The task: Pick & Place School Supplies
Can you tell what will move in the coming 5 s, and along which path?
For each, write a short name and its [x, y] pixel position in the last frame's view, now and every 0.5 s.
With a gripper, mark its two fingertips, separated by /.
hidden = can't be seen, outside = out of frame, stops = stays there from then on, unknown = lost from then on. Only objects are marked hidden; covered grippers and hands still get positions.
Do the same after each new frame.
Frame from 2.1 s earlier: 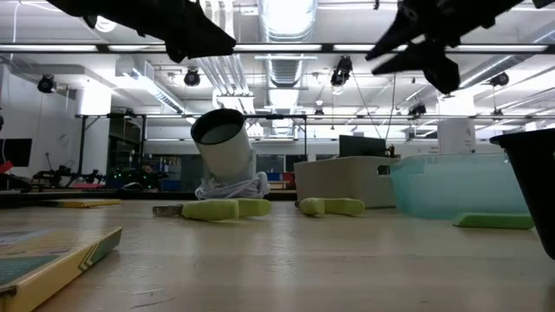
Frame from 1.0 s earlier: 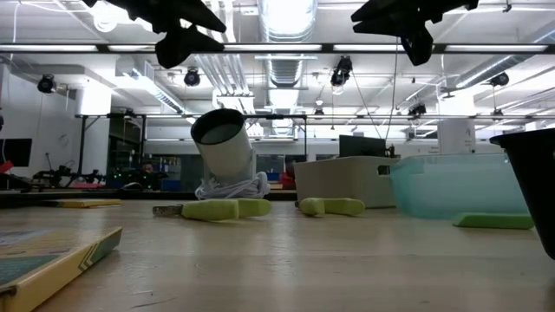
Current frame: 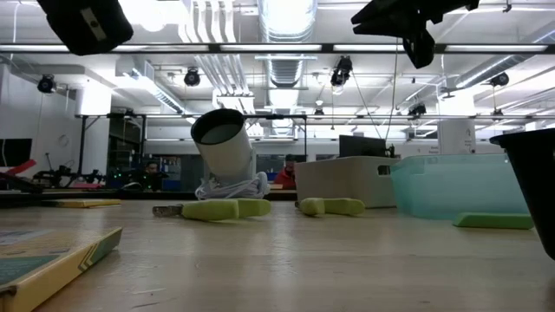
yellow Crayola crayon box: [30, 258] [30, 258] [30, 258] [75, 250] [95, 238] [105, 226] [111, 218] stops
robot's left gripper: outside [83, 115]/[35, 50] [17, 198]/outside [86, 214]/[46, 194] [133, 217]/[110, 215] [150, 180]/[138, 180] [117, 111]/[108, 92] [45, 83]/[47, 52] [53, 73]/[41, 43] outside outside
robot's right gripper: [351, 24]/[352, 31] [355, 36]/[356, 42] [360, 48]/[361, 54] [360, 49]/[361, 54] [364, 59]/[365, 64] [366, 65]/[367, 70] stops

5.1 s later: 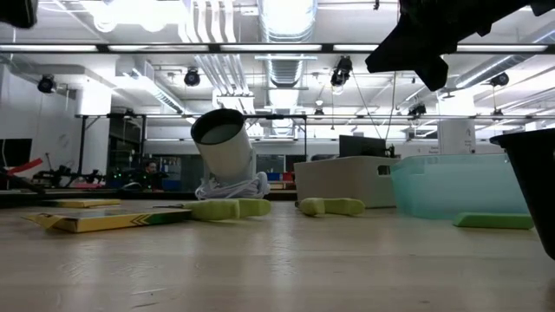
robot's left gripper: outside outside [2, 129]/[2, 87] outside outside/[1, 138] [12, 196]/[23, 165] [21, 203]/[30, 175] [33, 217]/[44, 193] [27, 224]/[39, 198] [18, 228]/[28, 214] [18, 225]/[20, 222]

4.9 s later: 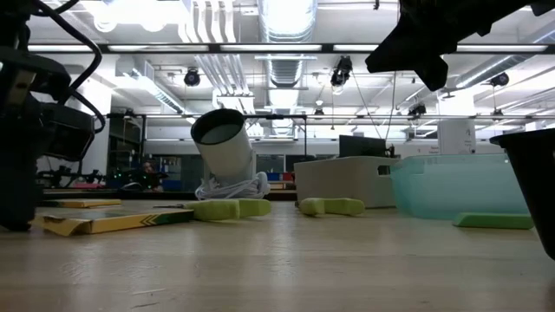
yellow Crayola crayon box: [115, 219] [114, 214] [113, 210] [125, 178] [151, 124] [215, 72] [272, 76] [307, 90] [319, 95] [331, 76] [326, 83]
robot's left gripper: [17, 227]/[22, 220] [19, 221]/[20, 221] [36, 192]/[36, 192] [81, 132]/[81, 132] [129, 57]/[129, 57] [191, 25]/[191, 25] [263, 33]/[263, 33] [296, 61]/[296, 61] [296, 67]/[296, 67] [308, 43]/[308, 43] [306, 52]/[306, 52]

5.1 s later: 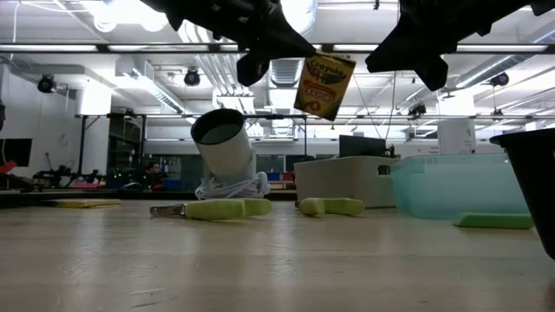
yellow Crayola crayon box: [324, 86] [320, 61] [318, 54] [318, 51] [318, 50] [318, 50] [318, 50] [318, 50] [318, 49] [319, 47] [320, 45]
robot's left gripper: [306, 51]/[306, 51] [300, 23]/[300, 23] [302, 15]/[302, 15] [303, 9]/[303, 9] [304, 8]/[304, 8] [304, 9]/[304, 8] [304, 9]/[304, 8] [304, 8]/[304, 7] [304, 7]/[304, 7] [304, 6]/[305, 5] [306, 2]/[306, 1]
robot's right gripper: [365, 65]/[367, 70] [365, 65]/[367, 70] [365, 65]/[367, 70] [365, 65]/[367, 70] [365, 65]/[367, 70] [362, 59]/[363, 64] [359, 61]/[361, 66] [359, 70]/[362, 77] [352, 92]/[361, 103] [345, 72]/[349, 80] [334, 43]/[337, 49]

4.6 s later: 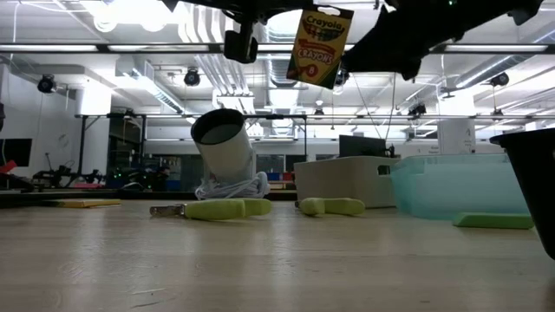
yellow Crayola crayon box: [319, 47] [320, 44] [320, 42] [320, 42] [321, 42] [321, 42] [321, 42] [323, 43] [344, 44] [412, 47] [470, 84]
robot's left gripper: [305, 5]/[305, 5] [306, 1]/[306, 0] [306, 1]/outside [306, 0]/outside [304, 4]/[305, 0] [302, 12]/outside [301, 17]/outside [301, 14]/outside [289, 2]/outside outside [243, 4]/outside
robot's right gripper: [341, 63]/[345, 70] [334, 41]/[337, 47] [331, 29]/[333, 35] [332, 31]/[332, 32] [332, 32]/[332, 33] [332, 31]/[332, 33] [332, 31]/[332, 33] [332, 31]/[332, 33] [352, 37]/[353, 39] [421, 34]/[422, 36] [466, 72]/[469, 74]

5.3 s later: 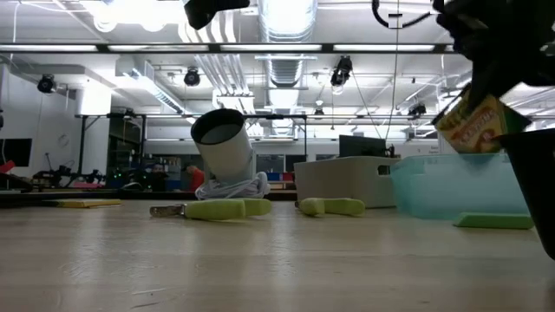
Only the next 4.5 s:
yellow Crayola crayon box: [482, 124] [494, 165] [494, 183] [494, 196] stops
robot's left gripper: [243, 6]/outside [243, 10]/outside [243, 10]/outside [243, 10]/outside [243, 11]/outside [204, 62]/[213, 52] [133, 97]/[151, 96] [89, 150]/[109, 153] [80, 182]/[100, 185] [77, 194]/[98, 195]
robot's right gripper: [473, 110]/[476, 111] [486, 150]/[490, 151] [489, 154]/[503, 159] [494, 155]/[515, 161] [441, 111]/[455, 119] [386, 74]/[393, 83] [374, 84]/[381, 92] stops

